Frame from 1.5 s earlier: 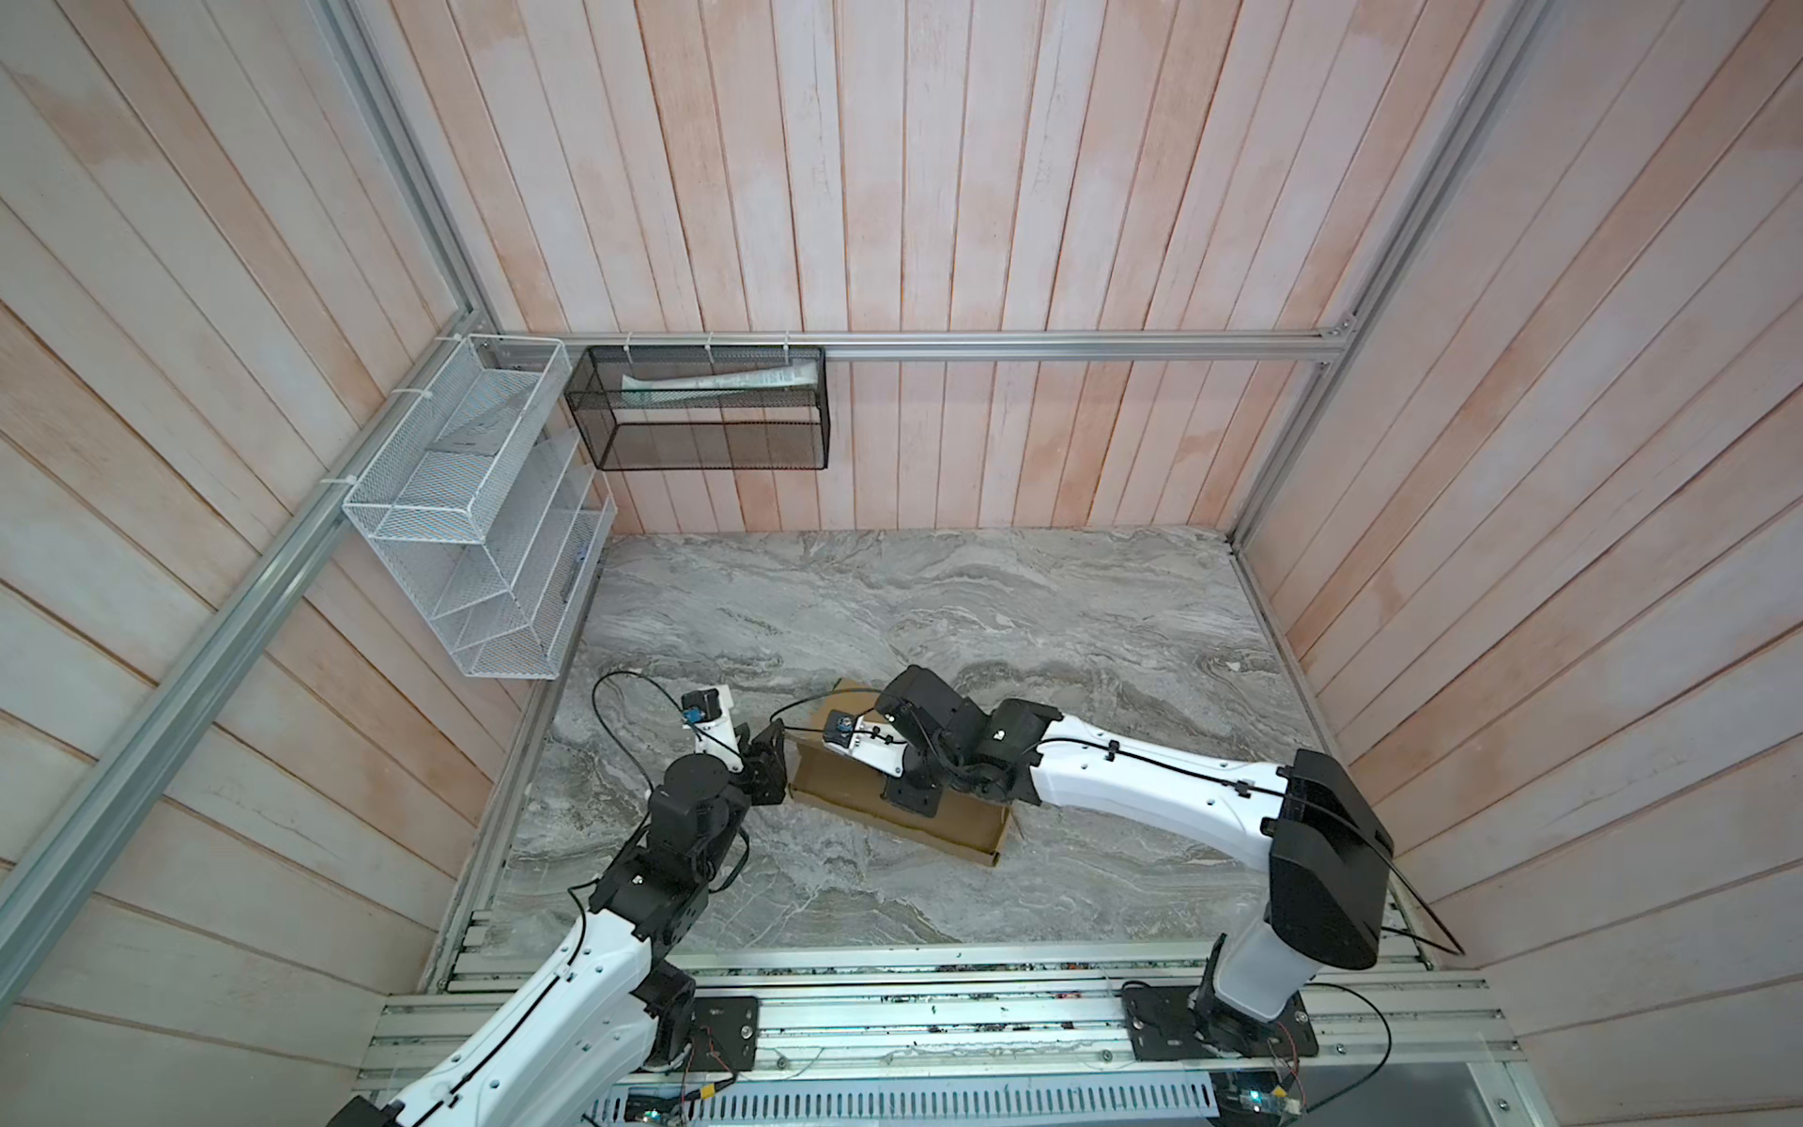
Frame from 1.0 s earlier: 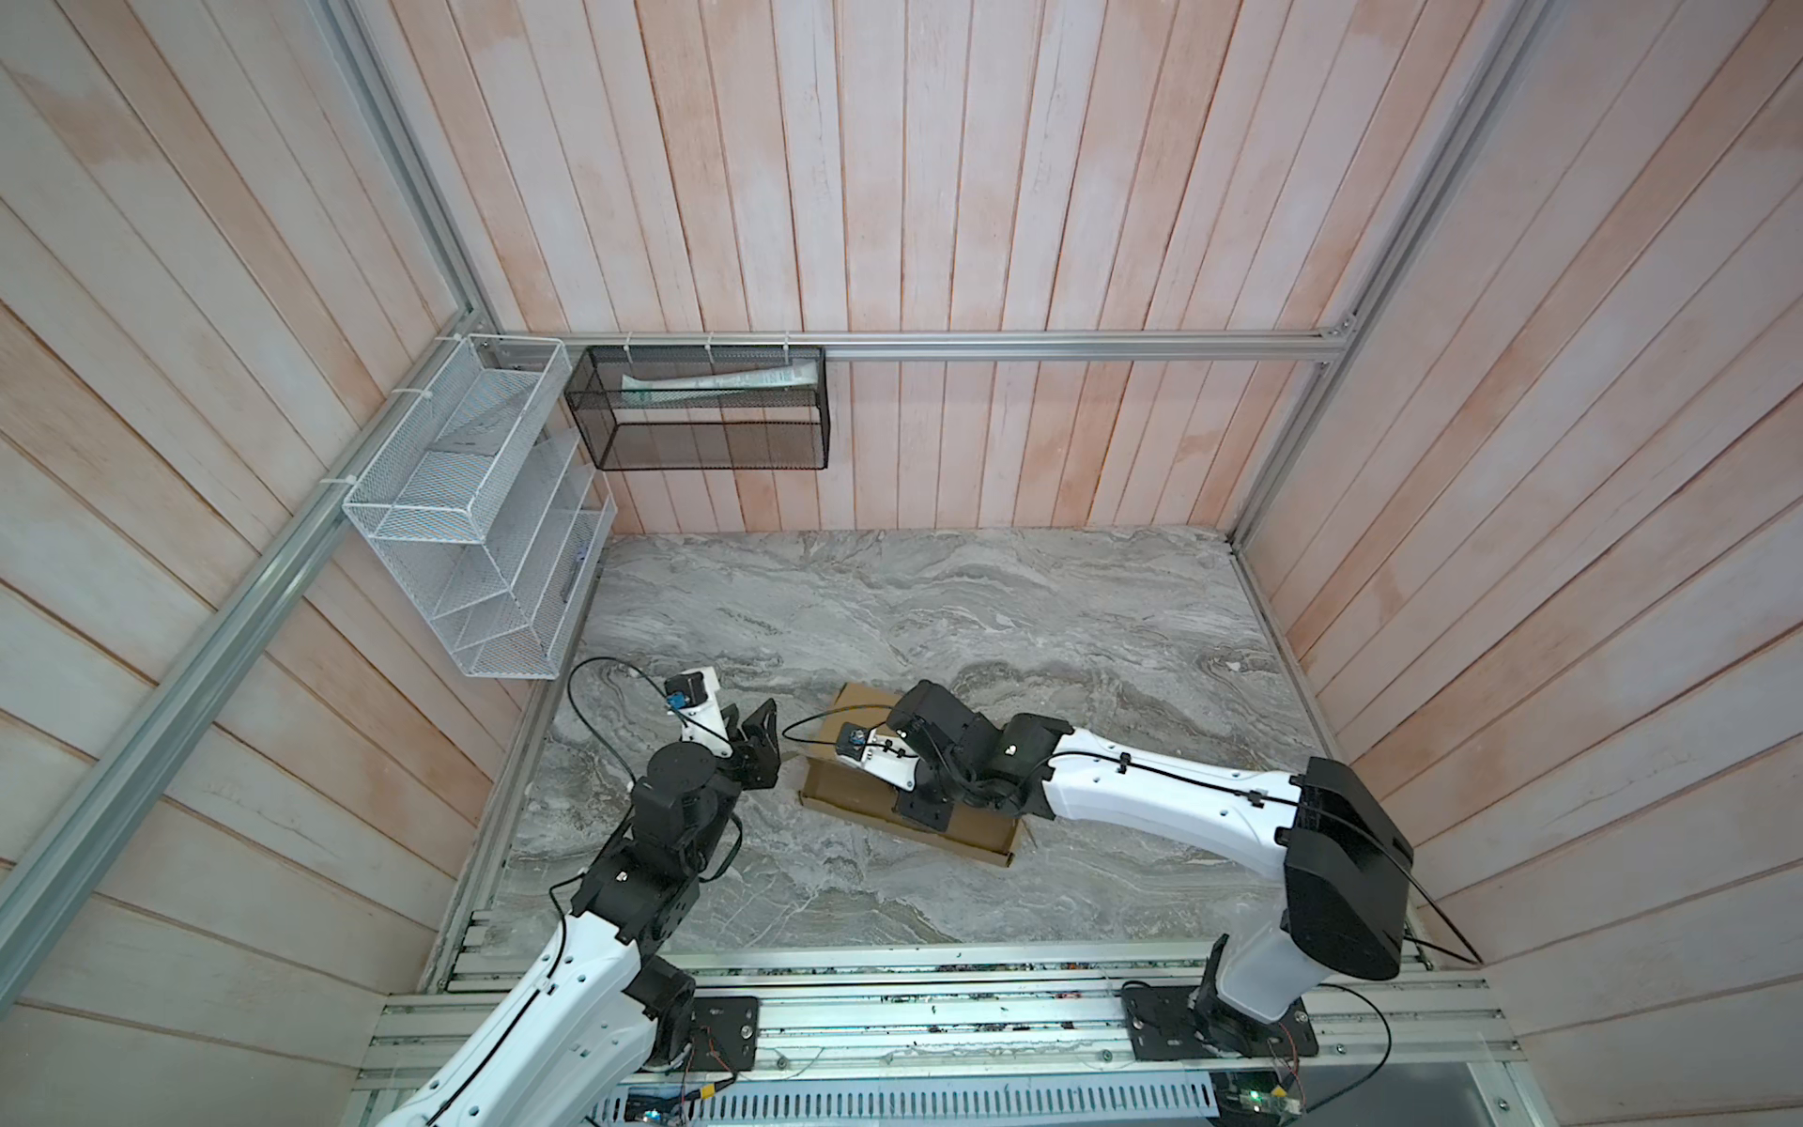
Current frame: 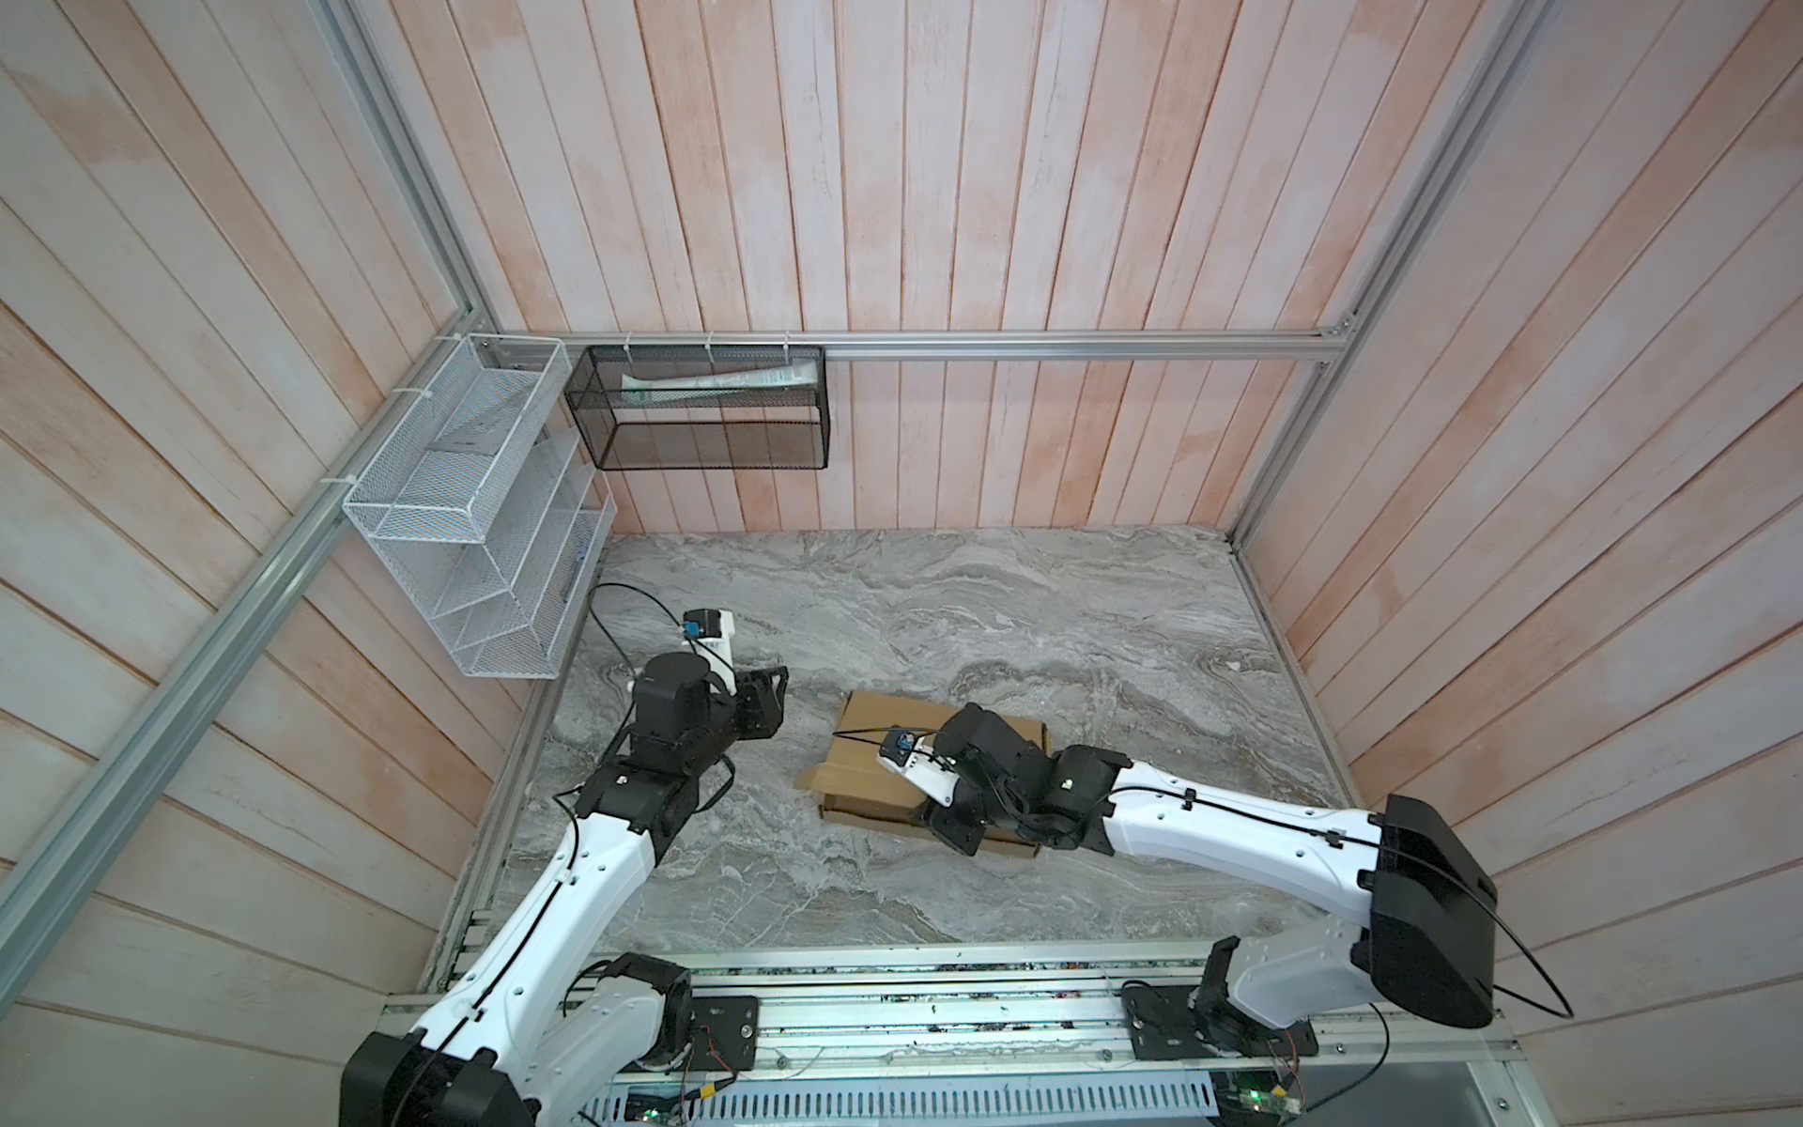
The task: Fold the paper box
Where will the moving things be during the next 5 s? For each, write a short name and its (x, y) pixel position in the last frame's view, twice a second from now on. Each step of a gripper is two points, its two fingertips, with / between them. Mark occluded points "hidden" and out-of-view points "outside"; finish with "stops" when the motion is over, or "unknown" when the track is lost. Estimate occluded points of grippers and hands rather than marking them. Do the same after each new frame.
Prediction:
robot's left gripper: (753, 676)/(785, 673) (771, 683)/(802, 681) (788, 694)/(818, 692) (803, 709)/(833, 708) (802, 719)/(831, 719) (805, 730)/(833, 730) (807, 740)/(834, 740) (813, 750)/(839, 750) (817, 760)/(840, 759) (829, 765)/(852, 765) (818, 734)/(842, 735)
robot's right gripper: (910, 815)/(926, 783) (917, 809)/(938, 775) (975, 764)/(1011, 743) (1033, 761)/(1070, 761) (1034, 777)/(1071, 781) (1031, 783)/(1067, 789) (1031, 788)/(1066, 794) (1032, 798)/(1063, 805) (1027, 805)/(1056, 812) (1032, 799)/(1051, 803) (1038, 794)/(1054, 798)

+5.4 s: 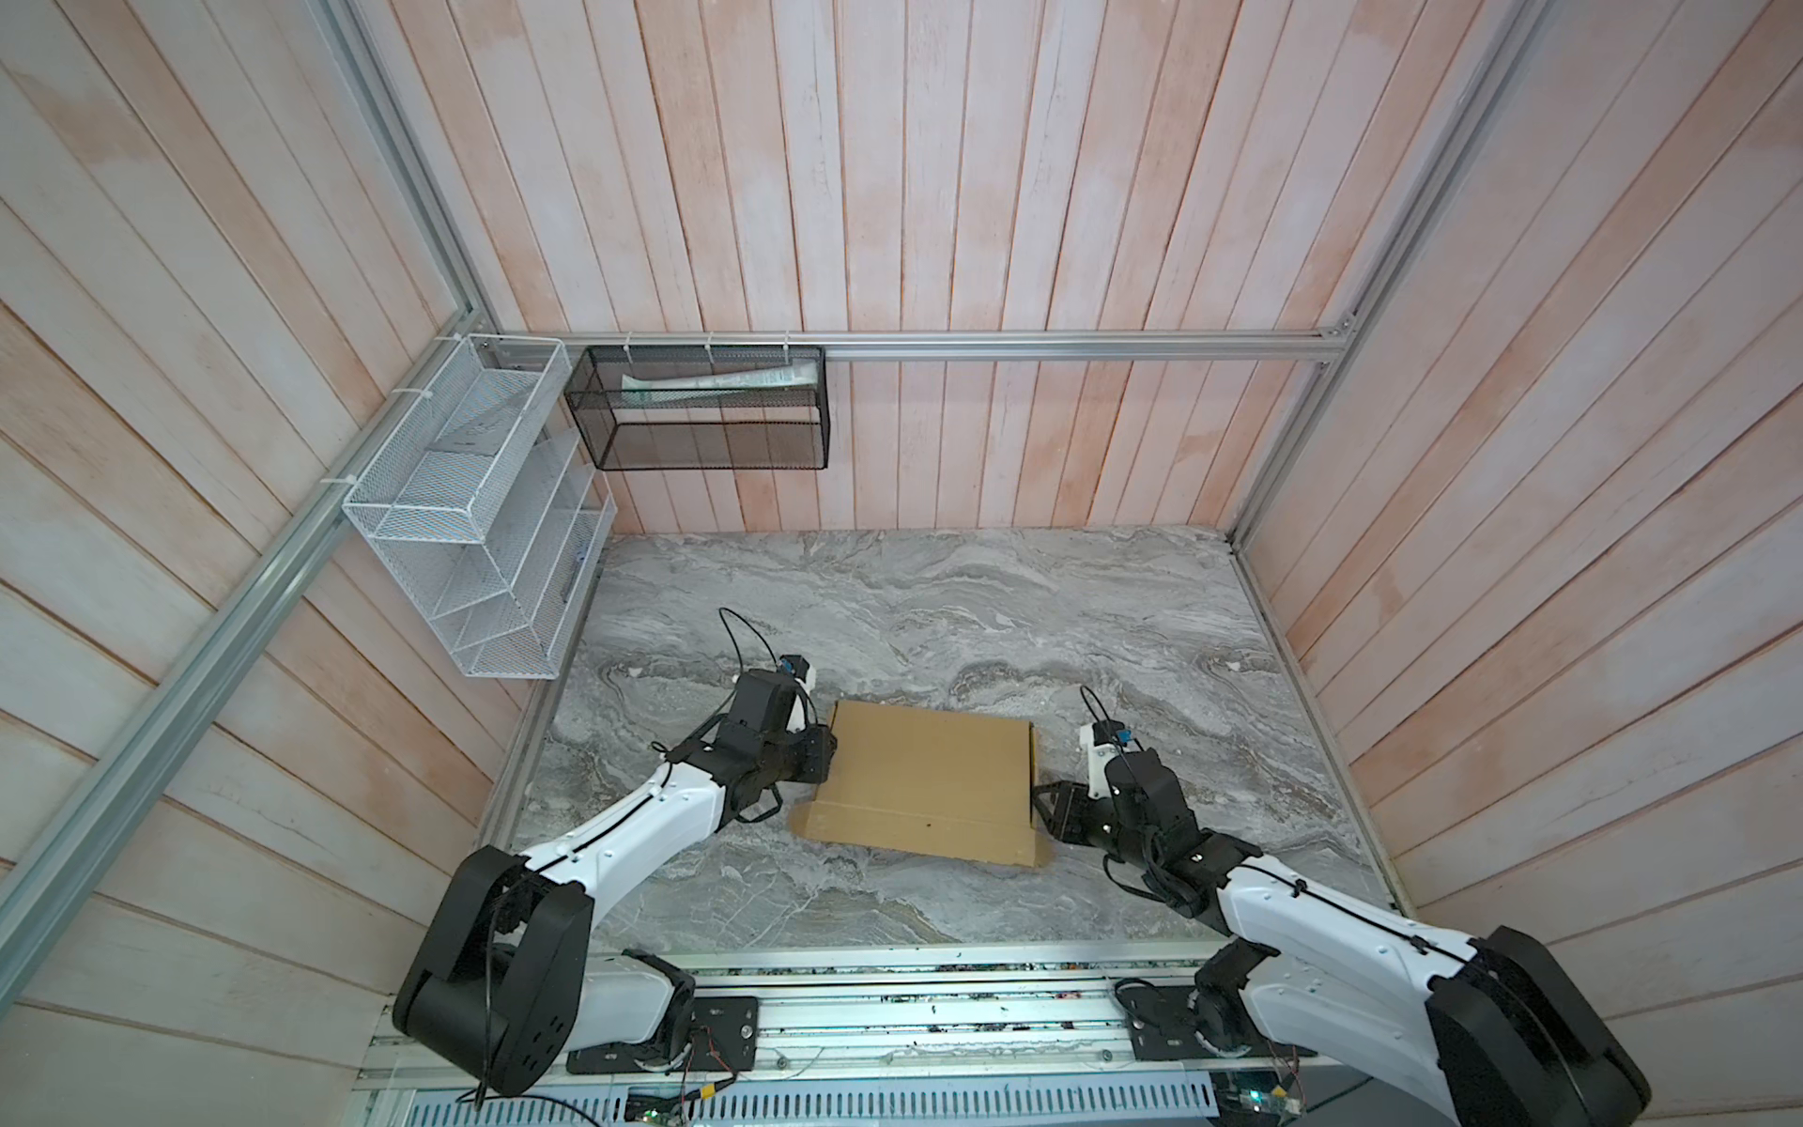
robot's left gripper: (810, 742)/(835, 744) (802, 740)/(825, 742) (800, 748)/(823, 749) (806, 745)/(826, 747) (807, 746)/(825, 747) (803, 751)/(820, 753) (799, 753)/(817, 754) (796, 771)/(809, 772) (799, 778)/(810, 778) (803, 776)/(805, 776) (805, 754)/(806, 754)
robot's right gripper: (1030, 789)/(1047, 793) (1033, 775)/(1054, 779) (1014, 782)/(1037, 786) (1011, 777)/(1028, 779) (1011, 775)/(1026, 777) (1010, 771)/(1023, 772) (1007, 767)/(1019, 768) (1006, 765)/(1017, 766) (1004, 764)/(1015, 765) (1000, 760)/(1020, 762) (1015, 733)/(1047, 738)

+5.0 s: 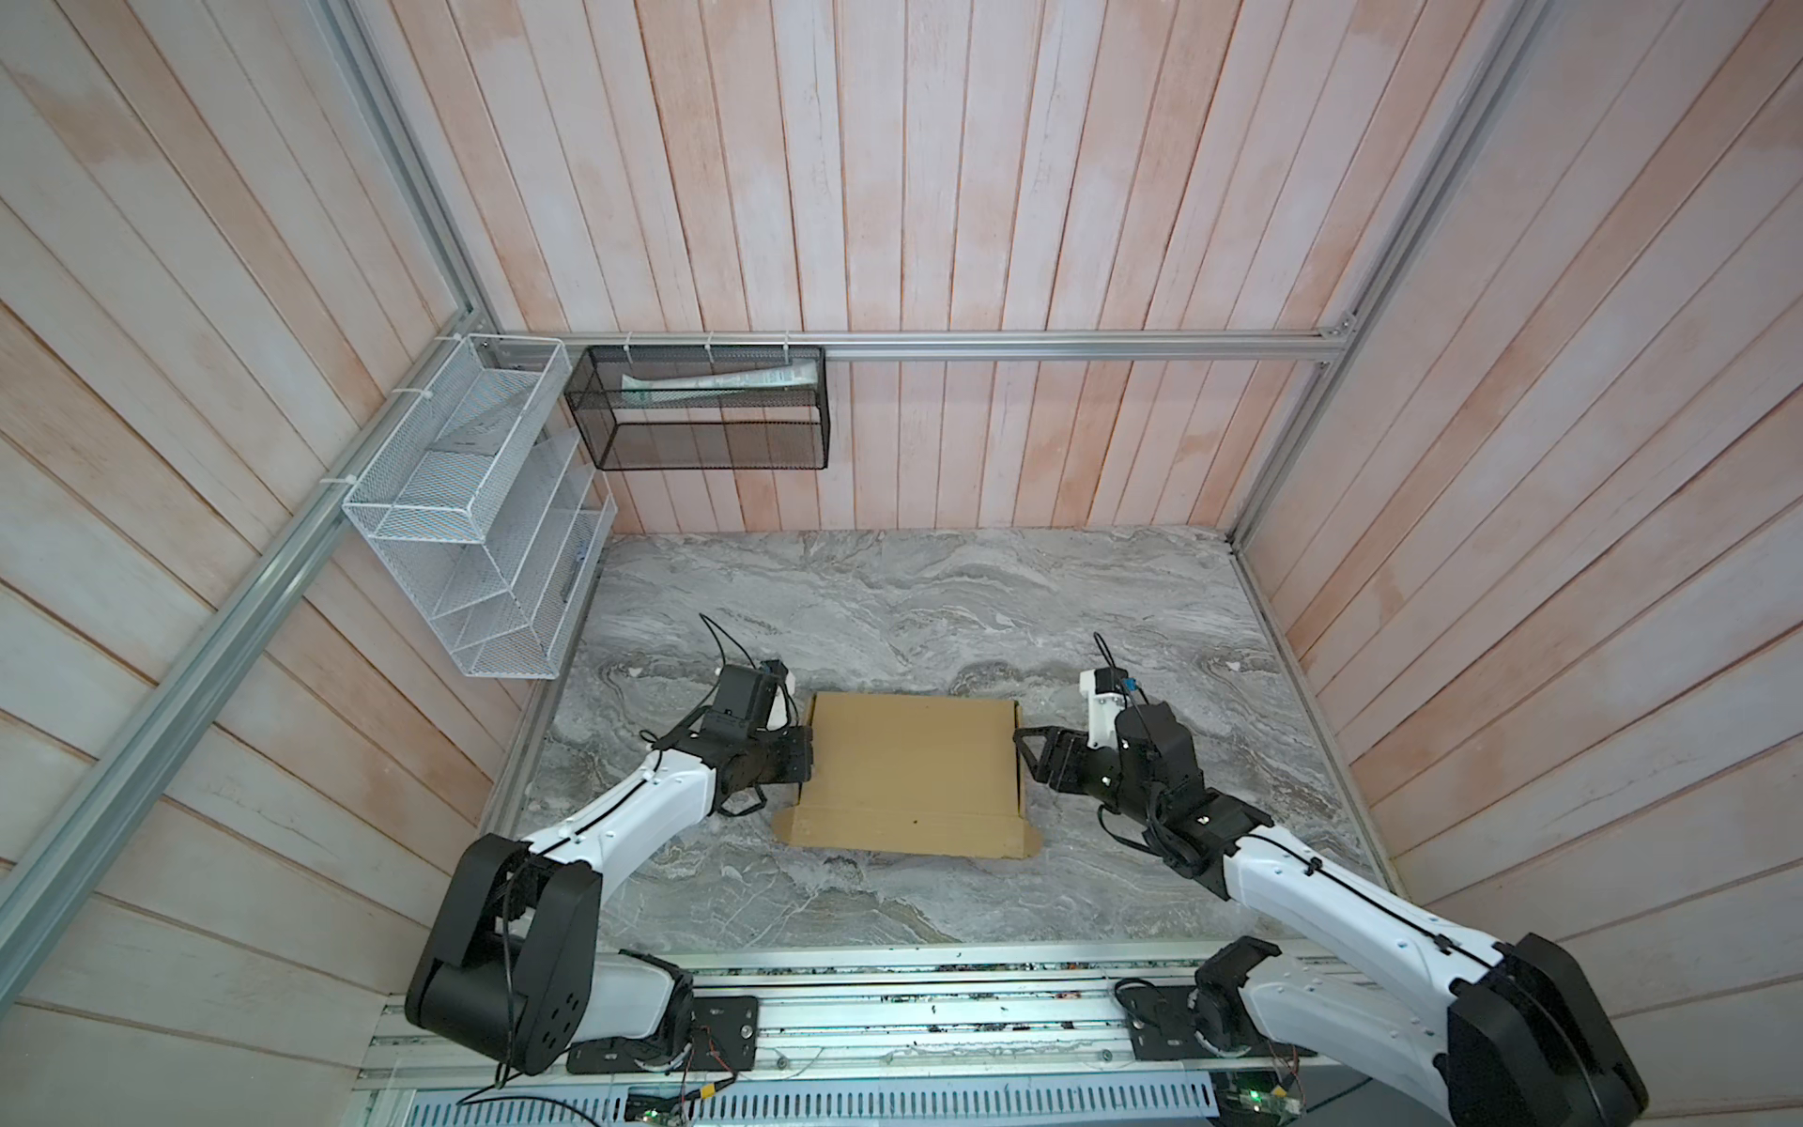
brown cardboard box: (910, 775) (918, 770) (924, 765) (934, 761) (942, 758) (944, 758) (944, 758) (953, 751) (962, 720) (959, 688) (953, 687)
robot's left gripper: (805, 754)/(806, 754) (815, 745)/(816, 745) (820, 741)/(821, 741) (831, 730)/(832, 730) (839, 725)/(840, 725) (835, 726)/(848, 726) (829, 712)/(846, 712) (794, 684)/(821, 682) (783, 669)/(812, 665) (802, 665)/(832, 661) (820, 658)/(845, 655)
robot's right gripper: (1015, 733)/(1047, 738) (1021, 754)/(1051, 763) (1008, 757)/(1032, 767) (1004, 752)/(1025, 763) (1005, 752)/(1022, 761) (1007, 752)/(1021, 760) (1007, 751)/(1020, 758) (1014, 747)/(1026, 753) (1027, 723)/(1040, 730) (1029, 681)/(1040, 687) (1022, 681)/(1029, 685)

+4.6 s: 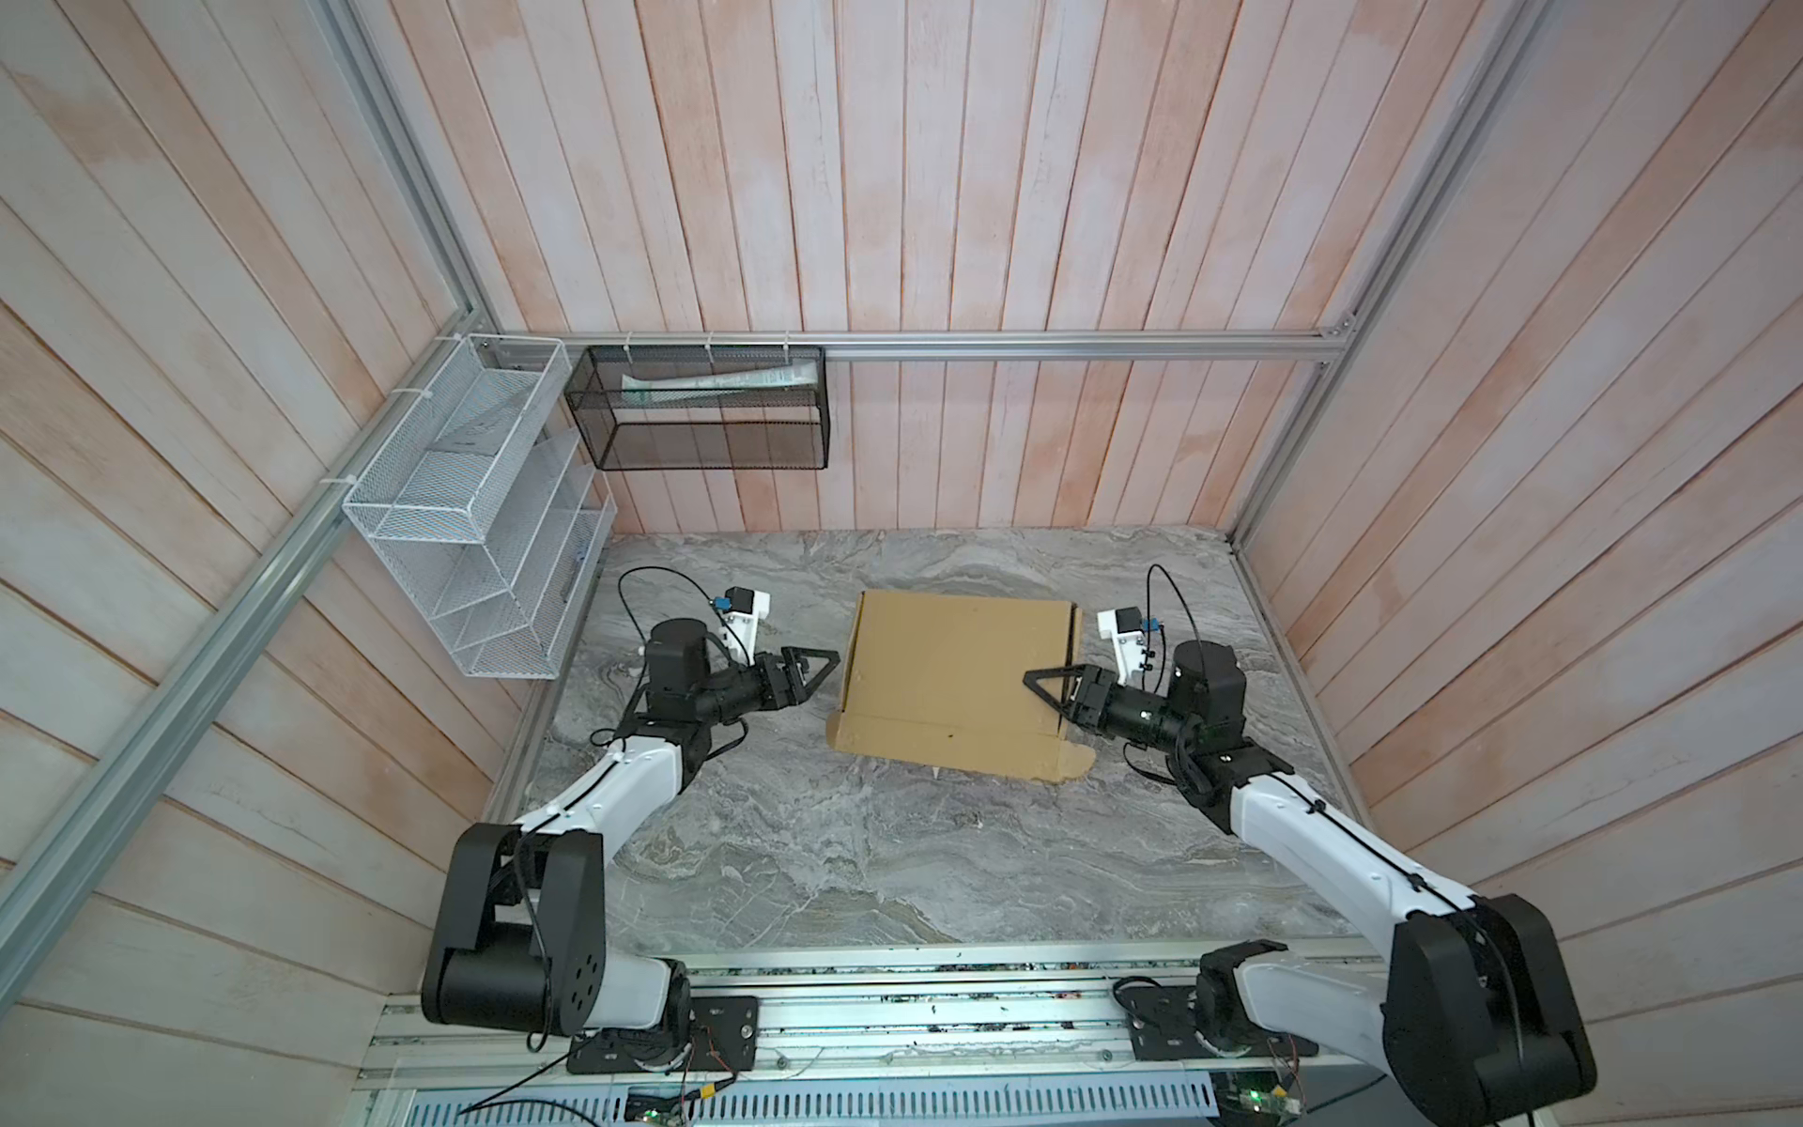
brown cardboard box: (958, 682) (951, 688) (945, 695) (942, 694) (941, 693) (940, 689) (938, 681) (938, 680) (937, 679) (927, 679) (907, 640)
robot's left gripper: (808, 662)/(837, 658) (824, 660)/(847, 657) (836, 658)/(854, 656) (854, 661)/(869, 662) (859, 657)/(870, 657) (862, 653)/(870, 652) (860, 646)/(866, 644) (862, 643)/(866, 641) (864, 644)/(867, 641) (854, 640)/(856, 638) (835, 616)/(838, 604)
robot's right gripper: (1028, 679)/(1038, 686) (1021, 682)/(1029, 686) (1020, 687)/(1025, 689) (1017, 685)/(1021, 687) (1017, 683)/(1021, 683) (1018, 681)/(1021, 681) (1016, 674)/(1018, 673) (1015, 672)/(1018, 670) (1013, 670)/(1018, 670) (1033, 657)/(1042, 658) (1089, 648)/(1117, 633)

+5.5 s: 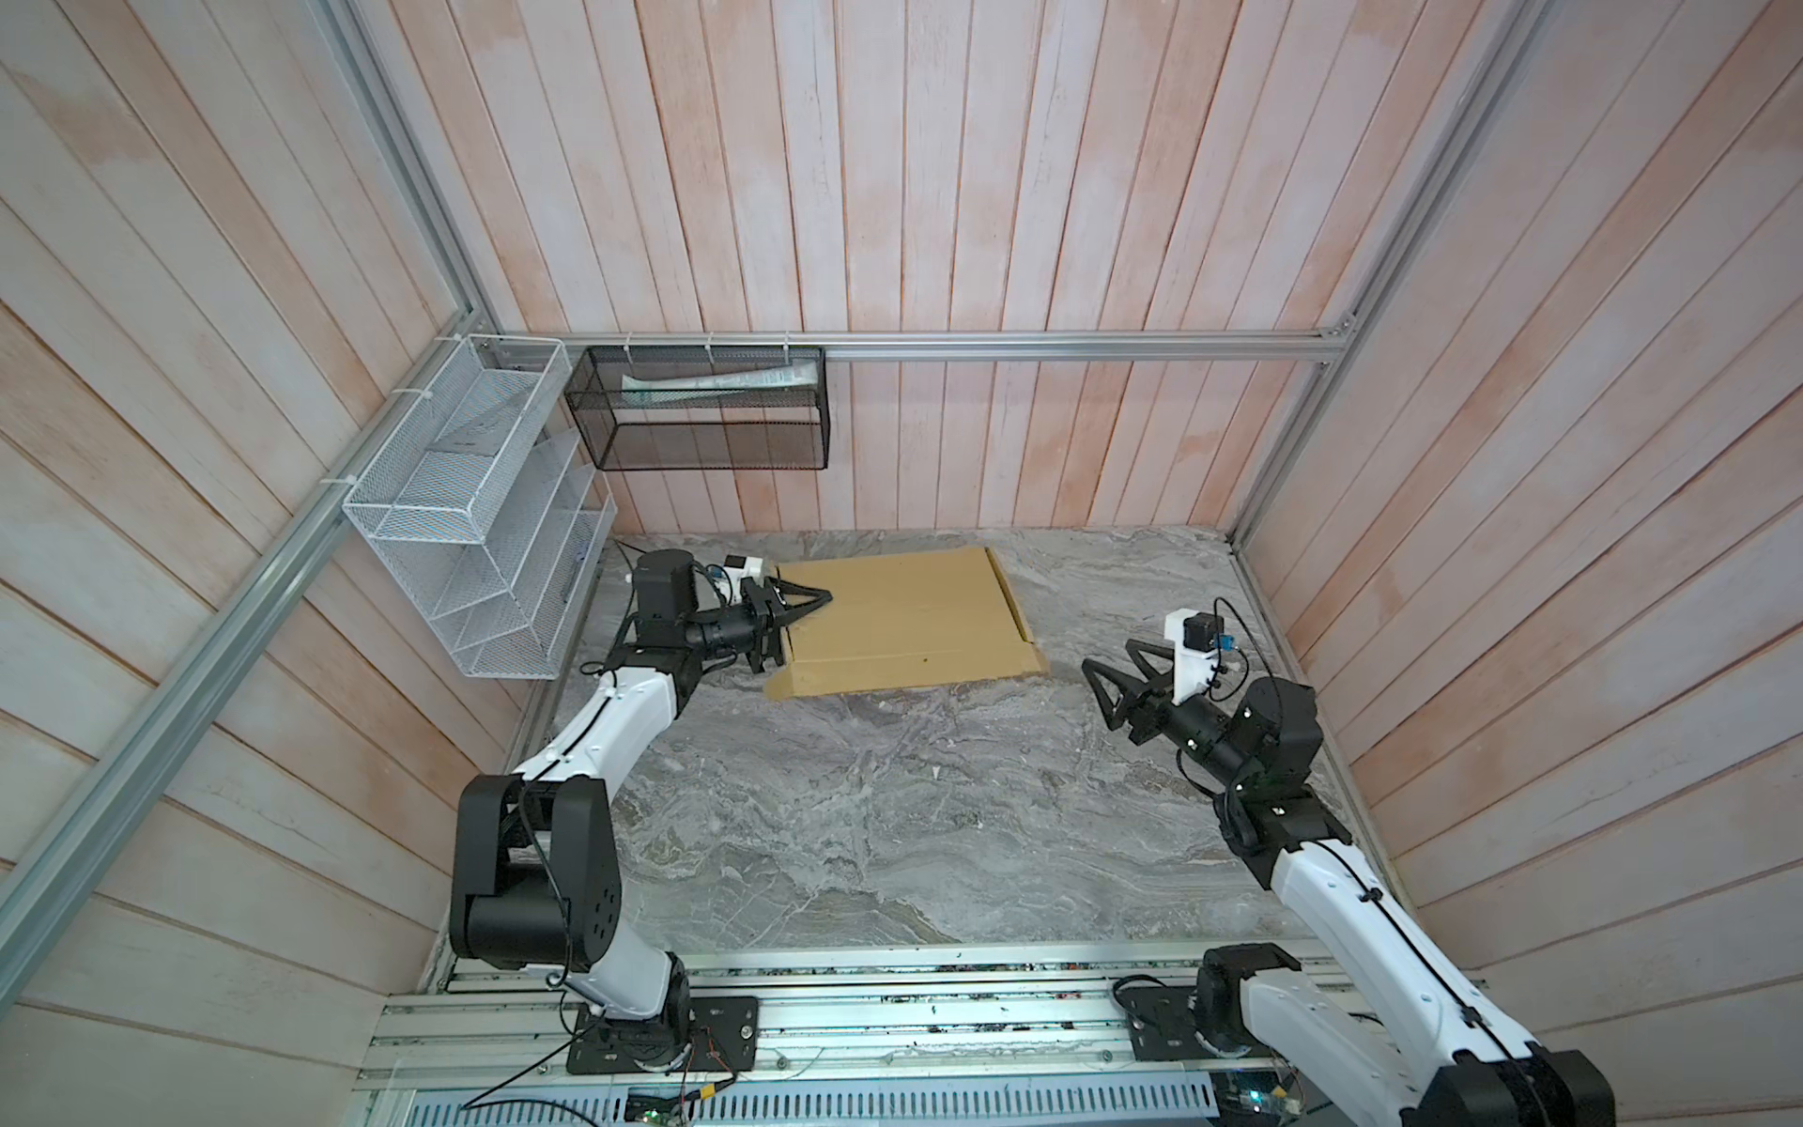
brown cardboard box: (899, 623) (892, 623) (890, 647) (888, 671) (886, 690) (885, 701) stops
robot's left gripper: (826, 622)/(830, 597) (820, 627)/(824, 596) (811, 664)/(814, 630) (799, 675)/(805, 639) (800, 695)/(810, 659) stops
robot's right gripper: (1086, 666)/(1124, 647) (1034, 711)/(1070, 682) (1027, 728)/(1060, 691) (1015, 739)/(1048, 695) (998, 739)/(1028, 693) (980, 743)/(1006, 693) (975, 749)/(999, 695) (965, 746)/(988, 690) (956, 743)/(976, 689) (948, 740)/(969, 681) (943, 741)/(957, 692)

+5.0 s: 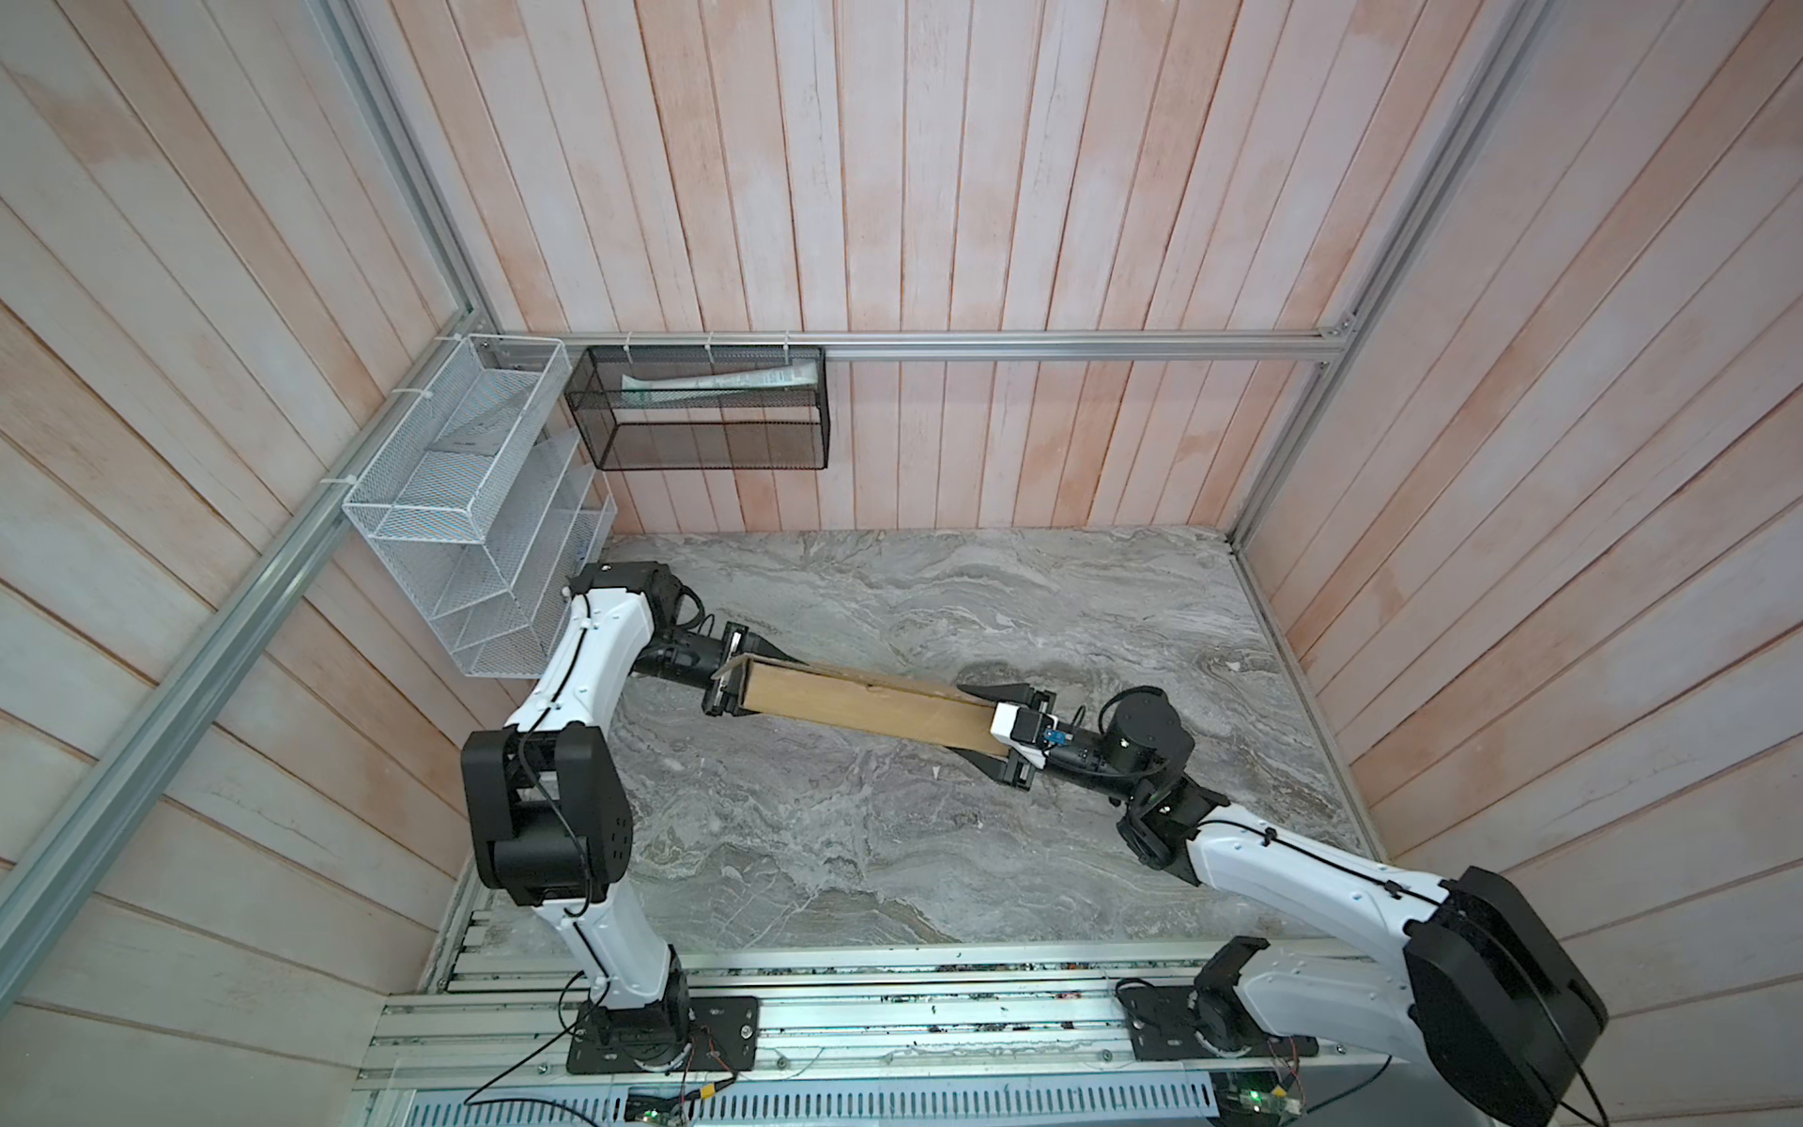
brown cardboard box: (876, 704) (876, 703) (877, 695) (882, 689) (900, 687) (920, 702) (924, 710) (924, 718) stops
robot's left gripper: (798, 707)/(809, 671) (797, 707)/(809, 671) (796, 702)/(813, 652) (794, 692)/(811, 641) (775, 666)/(789, 617) (770, 642)/(785, 597) (764, 636)/(782, 596) (772, 636)/(799, 604) (760, 615)/(789, 590) (754, 621)/(781, 606) (760, 637)/(786, 636)
robot's right gripper: (943, 741)/(957, 692) (942, 742)/(954, 698) (944, 739)/(955, 698) (948, 736)/(960, 696) (964, 740)/(978, 700) (981, 758)/(996, 719) (983, 768)/(999, 732) (982, 773)/(998, 738) (977, 773)/(992, 740) stops

